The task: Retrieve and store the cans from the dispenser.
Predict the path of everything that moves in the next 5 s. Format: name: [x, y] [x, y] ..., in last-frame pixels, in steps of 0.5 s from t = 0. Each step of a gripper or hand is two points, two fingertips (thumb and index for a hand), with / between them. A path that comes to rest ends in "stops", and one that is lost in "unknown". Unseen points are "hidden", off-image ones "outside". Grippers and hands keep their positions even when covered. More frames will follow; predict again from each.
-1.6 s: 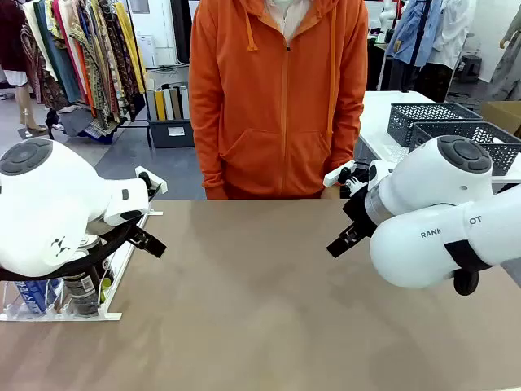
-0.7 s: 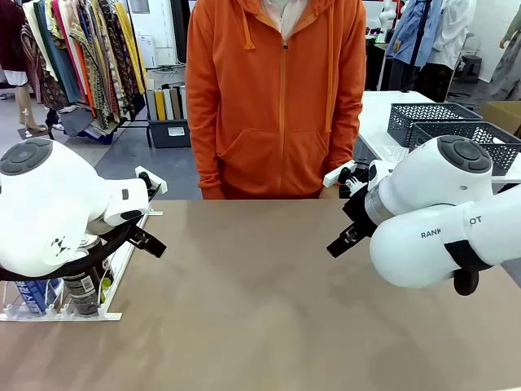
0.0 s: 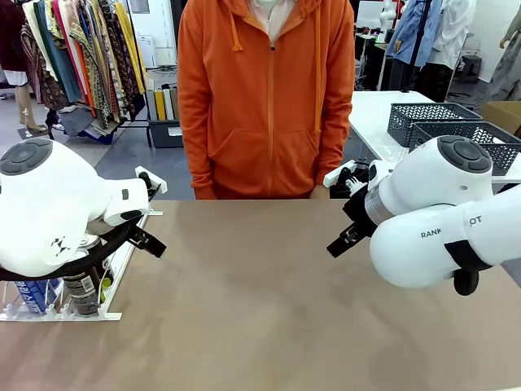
dark gray plastic basket: [466, 148] [466, 148] [466, 148] [466, 148] [466, 148] [464, 156] [454, 196] [404, 232] [415, 247] stops
hand on the left: outside outside outside outside outside [437, 143]/[448, 156] [397, 156]/[404, 172] [347, 175]/[344, 196] [339, 183]/[337, 206] [287, 187]/[279, 194] outside
hand on the right: [312, 200]/[318, 206] [308, 198]/[315, 203] [304, 197]/[312, 199] [336, 174]/[345, 177] [377, 145]/[387, 149] [413, 126]/[424, 132] [429, 147]/[440, 159] [406, 172]/[412, 182] [401, 179]/[415, 182] [340, 190]/[347, 197] [319, 198]/[326, 206]
robot's left gripper: [162, 255]/[135, 238] [187, 266]/[162, 254] [141, 205]/[126, 225] outside outside outside [0, 201]/outside [66, 243]/[26, 234] [71, 248]/[30, 240] [88, 266]/[43, 269] [100, 267]/[56, 272]
robot's right gripper: [365, 242]/[338, 262] [353, 259]/[324, 270] [384, 227]/[377, 207] outside outside stops

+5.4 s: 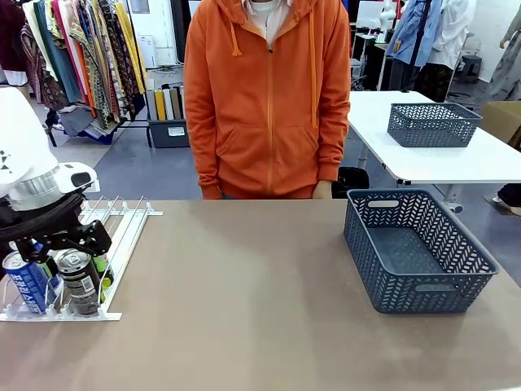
black drink can: [79, 283] [78, 283] [69, 274] [33, 235] [33, 225] [41, 227] [154, 249] [244, 268] stops
black drink can: [93, 261] [93, 261] [92, 263] [81, 283] stops
hand on the right: [314, 199]/[322, 207] [317, 199]/[323, 207] [324, 198]/[330, 207] [343, 199]/[349, 208] outside outside outside [332, 198]/[339, 206] stops
robot's left gripper: [101, 270]/[59, 274] [94, 273]/[65, 275] [89, 270]/[60, 272] [50, 229]/[14, 226] [42, 214]/[5, 211] [59, 216]/[26, 214] [207, 220]/[182, 217] [257, 268]/[234, 257] [258, 267]/[235, 256] [263, 265]/[233, 251] [268, 258]/[232, 242]

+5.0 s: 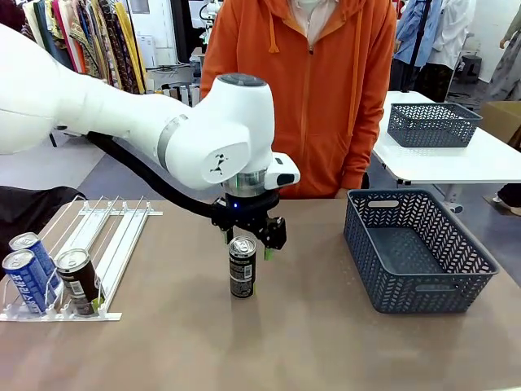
black drink can: [242, 267] [242, 267] [256, 260] [331, 234] [408, 216] [408, 225] stops
hand on the left: outside outside [270, 231]/[240, 253] [342, 211]/[336, 232] [417, 195]/[427, 212] [371, 192]/[376, 205] [308, 174]/[300, 182] outside outside outside outside
hand on the right: [336, 199]/[343, 207] [338, 198]/[344, 206] [339, 197]/[345, 205] [339, 196]/[345, 204] outside outside [331, 198]/[336, 206] [323, 200]/[329, 207] [315, 201]/[321, 209] stops
robot's left gripper: [268, 258]/[232, 242] [253, 211]/[216, 199] [89, 166]/[79, 184] outside outside/[1, 231] outside [4, 205]/[3, 236] [79, 242]/[36, 257] [85, 243]/[39, 257] [94, 252]/[50, 255] [100, 266]/[57, 267]

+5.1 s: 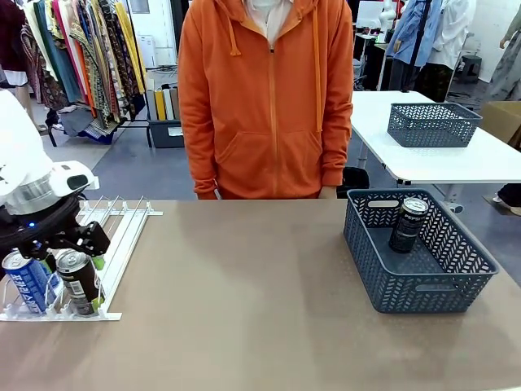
black drink can: [81, 283] [81, 283] [74, 276] [68, 269] [57, 256] [40, 234] [48, 237] [236, 227] [263, 258] [268, 263] [268, 265]
hand on the right: [319, 200]/[326, 209] [331, 200]/[337, 208] outside outside outside outside outside outside outside outside outside
robot's left gripper: [100, 268]/[58, 269] [102, 268]/[61, 270] [95, 271]/[66, 272] [92, 269]/[63, 270] [61, 231]/[26, 230] [51, 219]/[15, 220] [74, 222]/[39, 220] [255, 223]/[229, 213] [285, 267]/[265, 250] [284, 263]/[263, 248] [287, 262]/[259, 244]

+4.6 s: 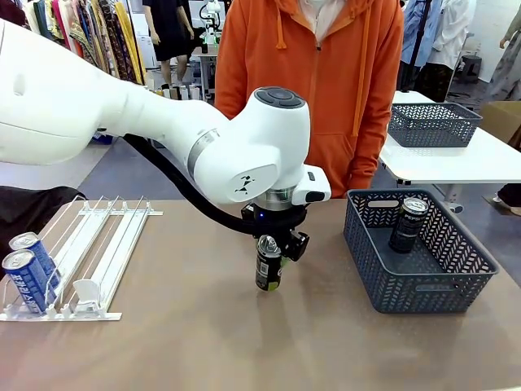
black drink can: [269, 263] [268, 265] [267, 268] [267, 268] [312, 242] [388, 198] [377, 226] stops
hand on the left: outside outside outside [282, 229]/[262, 236] [323, 206]/[312, 217] [393, 169]/[396, 186] [386, 204]/[399, 215] [286, 176]/[281, 184] [240, 196]/[233, 204] outside outside
robot's left gripper: [284, 264]/[263, 249] [288, 260]/[257, 240] [286, 227]/[249, 209] [158, 145]/[115, 153] [92, 150]/[59, 175] [92, 150]/[59, 175] [78, 157]/[49, 185] [37, 166]/[27, 208] [16, 178]/[23, 226] [18, 178]/[20, 226] [22, 186]/[18, 232]

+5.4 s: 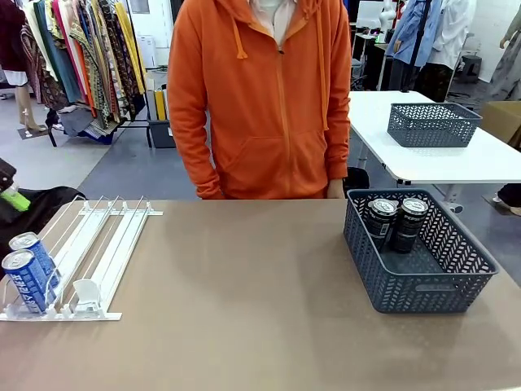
black drink can: [408, 225] [408, 225] [406, 222] [409, 188] [423, 163] [440, 142] [452, 141] stops
black drink can: [377, 226] [377, 226] [376, 223] [388, 191] [417, 168] [449, 149] [461, 148] stops
blue drink can: [29, 282] [29, 282] [29, 282] [29, 282] [29, 282] [29, 282] [31, 282] [30, 280] [10, 247] [4, 218] [4, 218]
blue drink can: [37, 262] [37, 262] [37, 262] [37, 262] [37, 262] [37, 262] [37, 262] [37, 262] [24, 280] [22, 284] [22, 284]
dark gray plastic basket: [417, 250] [417, 250] [415, 247] [422, 208] [442, 177] [464, 150] [470, 149] stops
hand on the left: outside [291, 188]/[284, 196] [344, 193]/[343, 217] [367, 172]/[374, 192] [409, 158]/[417, 170] [457, 147]/[464, 153] [442, 146]/[450, 161] [351, 180]/[349, 190] outside outside outside
hand on the right: [328, 197]/[335, 204] [388, 176]/[395, 186] [412, 190]/[427, 195] [408, 161]/[425, 164] [406, 140]/[420, 143] [407, 125]/[416, 126] [411, 134]/[420, 137] [371, 183]/[378, 186] [319, 198]/[327, 204] [313, 199]/[321, 207] [312, 200]/[320, 207]
robot's left gripper: [24, 207]/outside [8, 230]/outside [19, 227]/outside [37, 260]/outside [50, 264]/outside [53, 263]/[3, 277] [46, 272]/[15, 281] [46, 272]/[15, 280] [18, 235]/outside outside outside

